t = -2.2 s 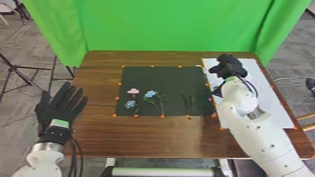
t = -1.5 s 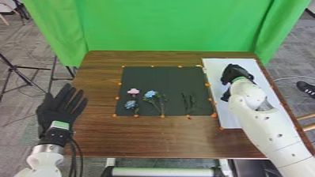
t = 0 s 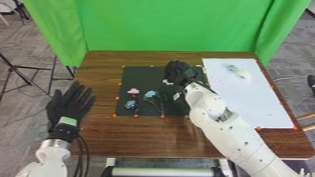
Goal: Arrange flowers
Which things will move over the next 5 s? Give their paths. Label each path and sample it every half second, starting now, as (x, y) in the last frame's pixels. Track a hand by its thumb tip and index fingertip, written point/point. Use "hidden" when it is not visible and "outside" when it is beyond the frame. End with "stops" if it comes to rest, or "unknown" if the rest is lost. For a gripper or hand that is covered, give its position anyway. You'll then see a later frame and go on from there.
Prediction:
small white flower head: (168, 82) (162, 89) (162, 91) (162, 94) stops
large white flower head: (243, 74) (243, 74) (243, 74) (243, 74) (243, 74) (243, 74) hidden hidden (202, 75) (189, 82) (190, 87)
left robot hand: (58, 90)/(77, 82) (57, 88)/(76, 80) (56, 89)/(76, 81) (52, 91)/(72, 83) (50, 91)/(70, 83) (49, 91)/(69, 82) (51, 90)/(71, 80) (53, 91)/(73, 81) (54, 91)/(74, 82) stops
right robot hand: (171, 83)/(166, 79) (165, 90)/(160, 86) (165, 91)/(160, 87) (167, 95)/(162, 89) (213, 79)/(206, 76) (250, 68)/(241, 67) (247, 76)/(241, 78) (235, 79)/(231, 79) (204, 76)/(199, 71) (190, 83)/(184, 78) (190, 88)/(184, 83)

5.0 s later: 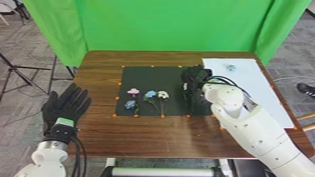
light blue flower head: (232, 68) (232, 68) (232, 68) (232, 68) hidden hidden hidden hidden hidden (202, 96) (201, 99)
left robot hand: (53, 92)/(74, 84) (55, 92)/(75, 84) (55, 93)/(75, 86) (55, 94)/(75, 87) (58, 93)/(77, 86) (61, 92)/(80, 85) (63, 91)/(83, 84) (62, 89)/(82, 82) (61, 88)/(80, 80) (58, 87)/(78, 79) (55, 87)/(73, 80)
right robot hand: (190, 88)/(184, 83) (191, 88)/(186, 84) (190, 88)/(185, 82) (193, 83)/(184, 81) (209, 80)/(201, 80) (225, 77)/(218, 78) (234, 75)/(229, 76) (222, 84)/(220, 82) (211, 93)/(210, 87) (203, 99)/(203, 91) (203, 101)/(202, 92)

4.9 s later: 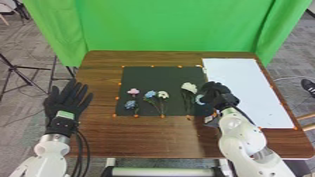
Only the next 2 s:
left robot hand: (55, 87)/(73, 80) (54, 88)/(73, 80) (47, 85)/(67, 76) (37, 79)/(58, 70) (29, 76)/(52, 65)
right robot hand: (203, 101)/(201, 92) (204, 99)/(207, 87) (207, 88)/(211, 76) (210, 72)/(214, 62) (213, 60)/(216, 52)

